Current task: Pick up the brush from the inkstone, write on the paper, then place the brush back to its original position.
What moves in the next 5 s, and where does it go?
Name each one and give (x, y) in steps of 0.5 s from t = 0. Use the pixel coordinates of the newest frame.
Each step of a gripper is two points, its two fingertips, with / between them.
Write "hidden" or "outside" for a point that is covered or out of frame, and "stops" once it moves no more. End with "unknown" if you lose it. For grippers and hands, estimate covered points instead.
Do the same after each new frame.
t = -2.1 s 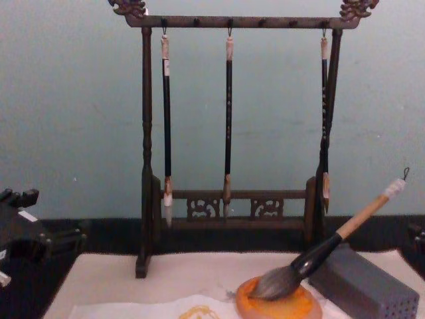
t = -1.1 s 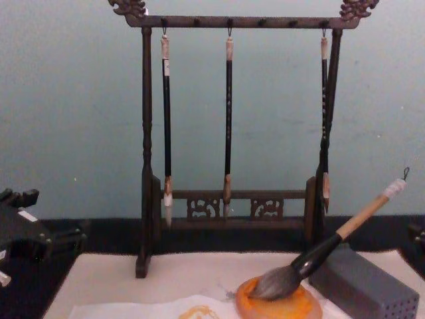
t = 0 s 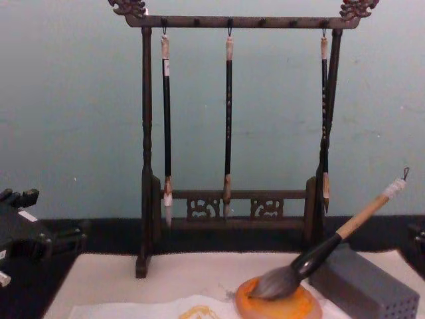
robot's right gripper: (411, 225)/outside (411, 225)/outside (409, 225)/outside (401, 224)/outside (392, 210)/outside (385, 191)/(418, 220) (366, 189)/(396, 224) (354, 182)/(379, 218) (348, 180)/(371, 216) (341, 181)/(364, 217) (340, 184)/(365, 219)

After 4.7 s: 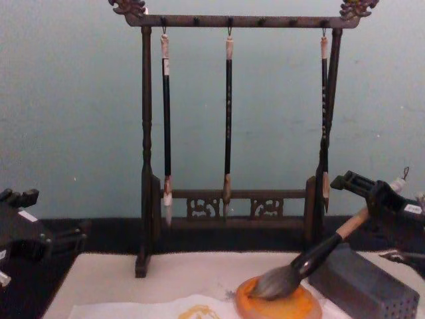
large calligraphy brush with wooden handle: (325, 247) (325, 247) (325, 247) (326, 245) (326, 245) (324, 234) (323, 206) (325, 192) (325, 192) (314, 199) (302, 217)
robot's right gripper: (340, 182)/(364, 218) (340, 184)/(365, 220) (342, 185)/(364, 218) (347, 194)/(358, 209) (352, 199)/(356, 205) (350, 191)/(354, 197) (348, 156)/(352, 162) (333, 134)/(339, 136) (321, 130)/(328, 129) (301, 136)/(308, 134) (280, 147)/(287, 143)

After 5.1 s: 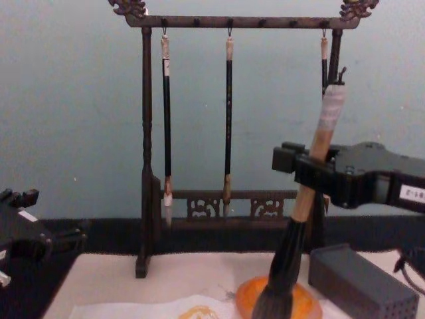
large calligraphy brush with wooden handle: (299, 221) (298, 249) (297, 271) (295, 289) (306, 295) (326, 292) (344, 289) (361, 276) (367, 219) (360, 190) (351, 193)
robot's right gripper: (278, 152)/(284, 147) (273, 175)/(279, 169) (267, 196)/(273, 189) (261, 216)/(267, 209) (276, 222)/(282, 214) (300, 217)/(305, 210) (317, 214)/(323, 206) (334, 206)/(340, 199) (355, 145)/(361, 141) (366, 116)/(372, 118) (373, 135)/(378, 140)

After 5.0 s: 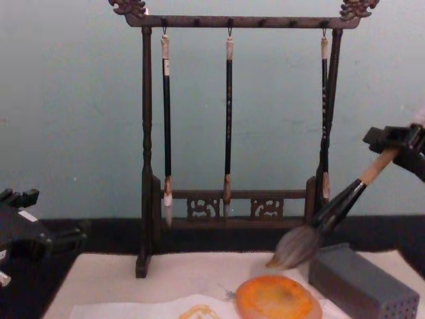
large calligraphy brush with wooden handle: (351, 193) (343, 211) (339, 220) (335, 228) (335, 236) (335, 238) (334, 242) (334, 242) (331, 248) stops
robot's right gripper: (373, 135)/(378, 140) (366, 159)/(371, 165) (360, 174)/(365, 180) (357, 182)/(361, 188) (359, 188)/(363, 194) (358, 189)/(362, 195) (357, 194)/(361, 200) (357, 194)/(361, 200) (350, 187)/(364, 206) (345, 179)/(370, 213) (345, 180)/(370, 214)

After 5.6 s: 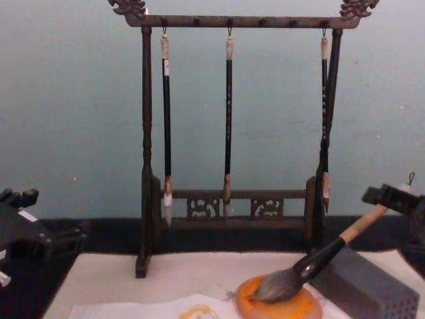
robot's right gripper: (371, 194)/(399, 226) (359, 198)/(403, 203) (340, 215)/(391, 199) stops

